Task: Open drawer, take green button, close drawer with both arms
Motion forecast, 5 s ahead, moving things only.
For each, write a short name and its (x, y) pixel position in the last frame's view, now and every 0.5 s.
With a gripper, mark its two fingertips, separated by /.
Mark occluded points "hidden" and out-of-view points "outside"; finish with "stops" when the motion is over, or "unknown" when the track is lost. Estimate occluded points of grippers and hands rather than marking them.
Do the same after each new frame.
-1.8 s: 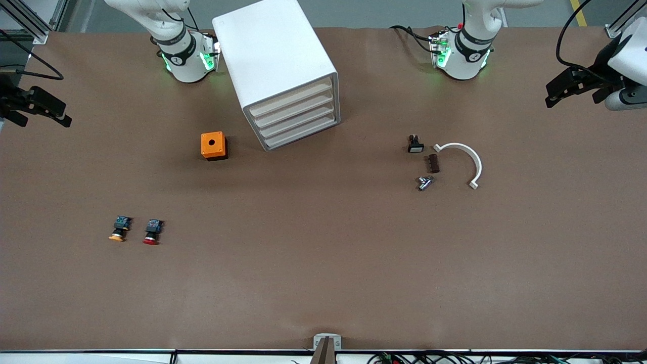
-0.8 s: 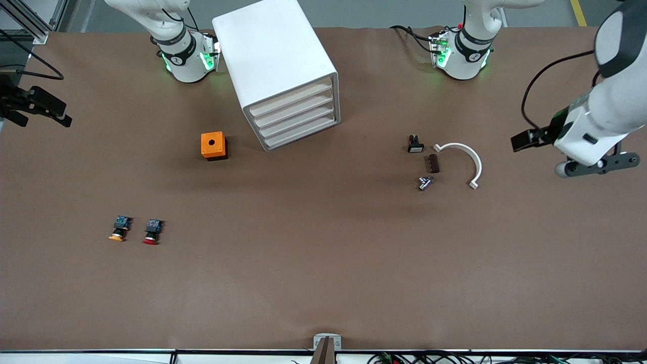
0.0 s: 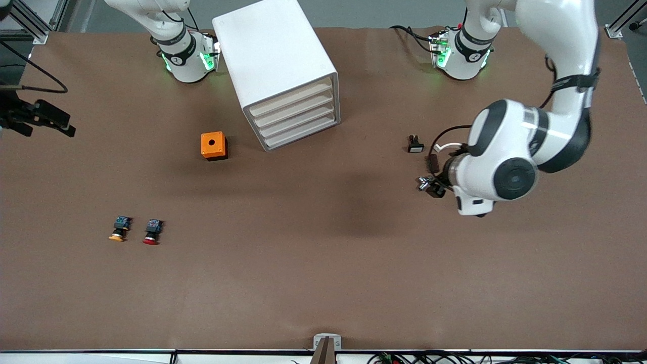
white drawer: (291, 110) (291, 110) (291, 110) (291, 110) (291, 110) (291, 110) (295, 117) (304, 135) (308, 144) stops
green push button: hidden hidden hidden hidden hidden hidden (300, 132) (308, 147) (312, 156) stops
robot's left gripper: (432, 180)/(452, 154) (395, 172)/(400, 144) (359, 155)/(357, 130) (335, 135)/(330, 118) (323, 120)/(319, 106) (314, 113)/(312, 106) (318, 122)/(317, 119) (339, 155)/(338, 152) (355, 175)/(350, 156) (393, 200)/(386, 174) (410, 209)/(413, 179)
robot's right gripper: (32, 133)/(72, 133) (50, 151)/(87, 152) (48, 159)/(85, 161) (73, 154)/(104, 167) (116, 149)/(141, 170) (151, 148)/(173, 172) (195, 151)/(214, 177) (236, 150)/(252, 176) (276, 145)/(288, 171) (303, 133)/(316, 157) (309, 137)/(322, 159)

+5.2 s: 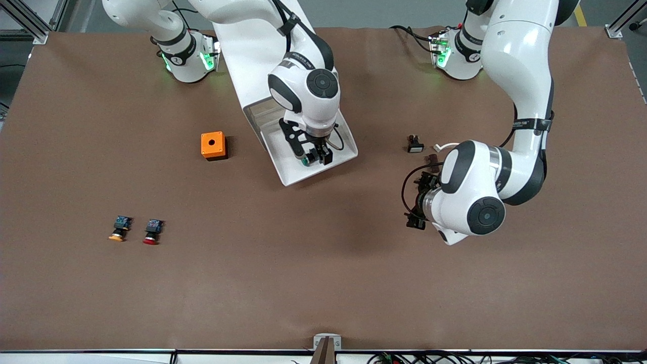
white drawer: (308, 144) (308, 144) (308, 144) (308, 142) (301, 129) (293, 113) stops
green push button: (312, 156) (312, 156) (305, 162) (253, 189) (209, 218) (194, 225) (188, 226) stops
robot's left gripper: (408, 210)/(417, 181) (380, 209)/(395, 184) (332, 192)/(351, 171) (324, 186)/(343, 168) (313, 166)/(333, 151) (298, 146)/(318, 131) (293, 138)/(311, 121) (323, 167)/(341, 146) (396, 205)/(415, 180) (471, 194)/(498, 171) (532, 160)/(570, 146)
robot's right gripper: (309, 138)/(321, 161) (312, 147)/(320, 162) (304, 157)/(311, 167) (251, 185)/(262, 192) (211, 216)/(223, 219) (195, 219)/(206, 221) (183, 222)/(195, 223) (166, 218)/(192, 219) (121, 200)/(153, 199) (64, 176)/(101, 177) (43, 163)/(83, 163)

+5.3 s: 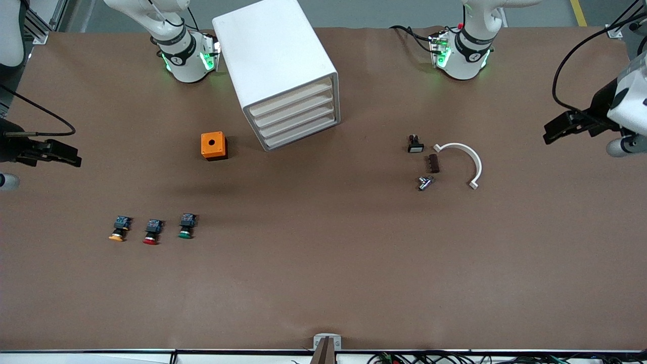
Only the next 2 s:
robot's left gripper: (546, 141)/(588, 132) (545, 113)/(589, 109) (534, 103)/(578, 100) stops
robot's right gripper: (38, 162)/(79, 163) (47, 144)/(88, 148) (36, 141)/(80, 141) (40, 130)/(83, 129) (42, 126)/(83, 126)

